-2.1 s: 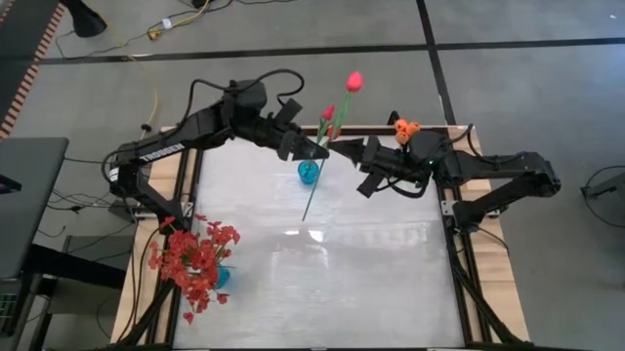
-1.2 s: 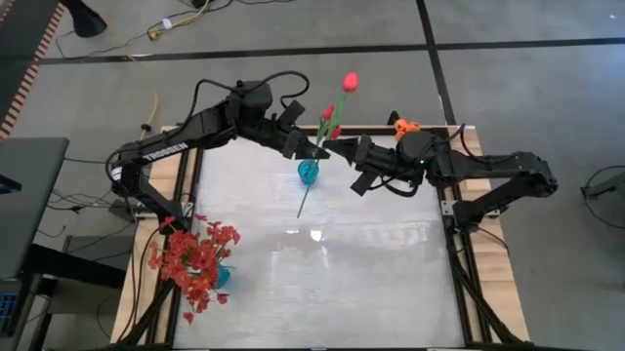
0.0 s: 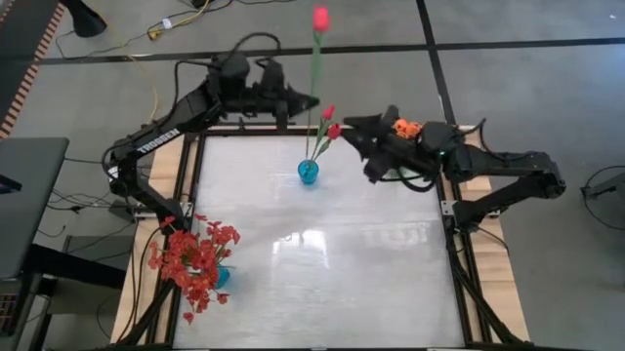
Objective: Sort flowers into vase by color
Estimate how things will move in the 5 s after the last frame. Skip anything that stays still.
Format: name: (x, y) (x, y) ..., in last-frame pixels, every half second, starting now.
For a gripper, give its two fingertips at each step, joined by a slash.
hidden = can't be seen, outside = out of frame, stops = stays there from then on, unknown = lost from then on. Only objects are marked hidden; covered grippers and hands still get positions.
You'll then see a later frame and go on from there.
red tulip with green stem: (313, 77) (273, 59) (289, 101) (297, 114) (306, 127) (300, 136) (295, 149) stops
robot's left gripper: (319, 103)/(319, 103) (290, 80)/(290, 80) (300, 117)/(300, 117) (311, 132)/(311, 132) (312, 137)/(312, 138) (309, 145)/(309, 145) (308, 147)/(310, 153) (308, 153)/(310, 163) (288, 157)/(290, 168) (274, 161)/(276, 173) (270, 139)/(272, 153)
robot's right gripper: (340, 134)/(342, 121) (359, 144)/(365, 126) (355, 151)/(361, 133) stops

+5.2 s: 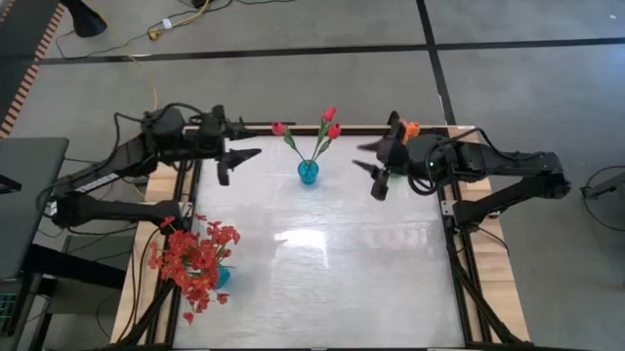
robot's left gripper: (260, 134)/(262, 149) (242, 146)/(243, 159) (238, 161)/(239, 171) (248, 177)/(250, 187) (247, 182)/(249, 191) (239, 182)/(241, 190) (236, 175)/(238, 184) (241, 180)/(242, 189) (242, 182)/(244, 190) (243, 187)/(243, 188) (243, 187)/(243, 187)
robot's right gripper: (353, 160)/(358, 146) (355, 200)/(355, 199) (359, 207)/(359, 207) (359, 192)/(359, 192) (362, 193)/(362, 193) (377, 196)/(377, 196) (394, 184)/(394, 184) (392, 187)/(392, 187) (390, 191)/(390, 190) stops

